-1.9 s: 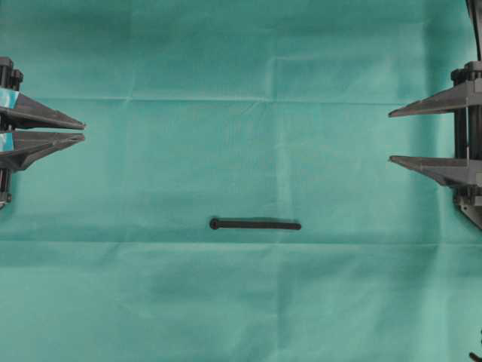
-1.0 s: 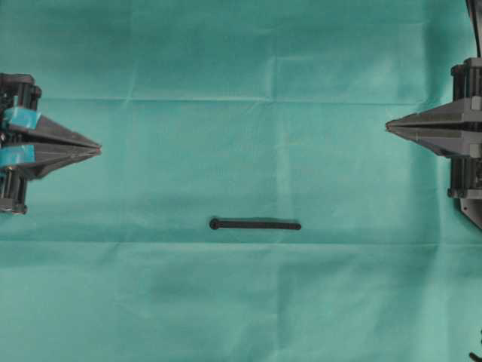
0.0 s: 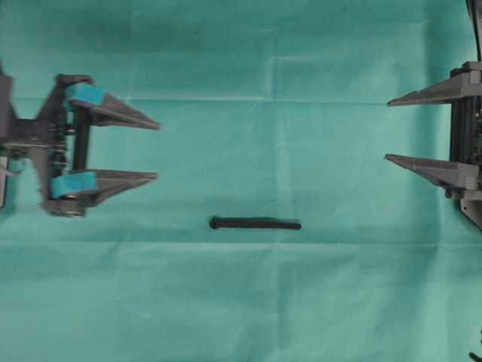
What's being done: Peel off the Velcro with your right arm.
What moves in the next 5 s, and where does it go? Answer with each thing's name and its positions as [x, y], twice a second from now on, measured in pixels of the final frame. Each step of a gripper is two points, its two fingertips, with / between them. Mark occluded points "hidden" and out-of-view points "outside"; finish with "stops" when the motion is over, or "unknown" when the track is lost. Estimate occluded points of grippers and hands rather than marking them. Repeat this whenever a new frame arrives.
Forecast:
black Velcro strap: [255, 224] [255, 224] [255, 224] [255, 224] [255, 224] [255, 224] [255, 223] [255, 222] [255, 219] [263, 213] [258, 205]
robot's left gripper: [164, 123]/[157, 187] [232, 141]/[226, 204] [251, 173]/[244, 235] [250, 198]/[245, 254] [256, 205]/[252, 258] [258, 207]/[256, 255] [260, 206]/[259, 251] [260, 220]/[260, 236] [257, 226]/[257, 231] [269, 221]/[269, 226] [254, 210]/[254, 216]

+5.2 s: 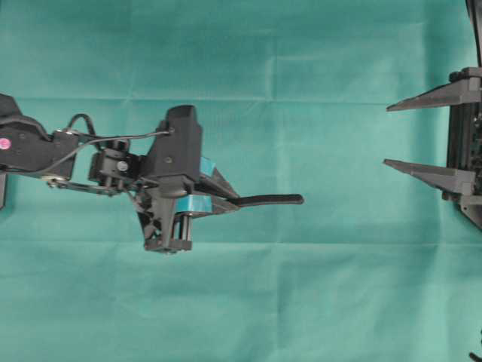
black Velcro strap: [250, 201] [232, 168] [228, 152] [226, 148] [224, 143] stops
robot's left gripper: [244, 207]/[244, 213] [225, 173]/[225, 179] [225, 155]/[225, 160] [221, 147]/[222, 151] stops
robot's right gripper: [395, 165]/[396, 113] [369, 164]/[372, 111] [306, 165]/[307, 118] [293, 158]/[296, 111] [284, 153]/[287, 109] [282, 147]/[285, 113] [279, 140]/[281, 117] [279, 132]/[281, 120] [281, 119]/[282, 114] stops

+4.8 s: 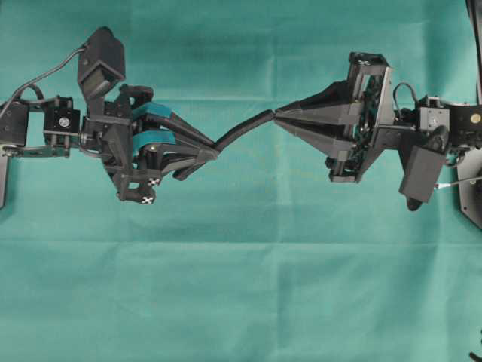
robot's right gripper: [283, 118]/[284, 114] [278, 119]/[279, 115] [279, 115]/[279, 115] [276, 118]/[277, 118] [266, 128]/[266, 128] [273, 131]/[273, 130] [298, 126]/[298, 124] [284, 119]/[285, 111] [283, 115]/[284, 107] [275, 114]/[276, 106] [278, 113]/[280, 105]

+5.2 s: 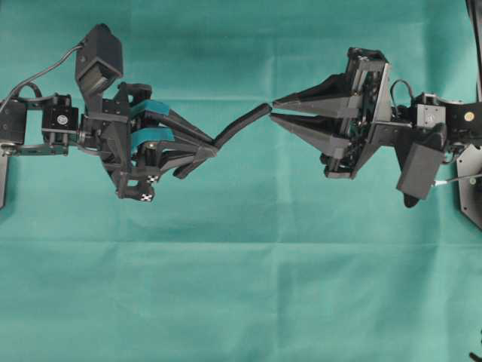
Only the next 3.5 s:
robot's right gripper: [280, 115]/[281, 107] [279, 114]/[281, 106] [279, 111]/[279, 109] [274, 112]/[274, 112] [272, 115]/[272, 115] [266, 115]/[266, 114] [265, 117]/[265, 116] [264, 124]/[264, 124]

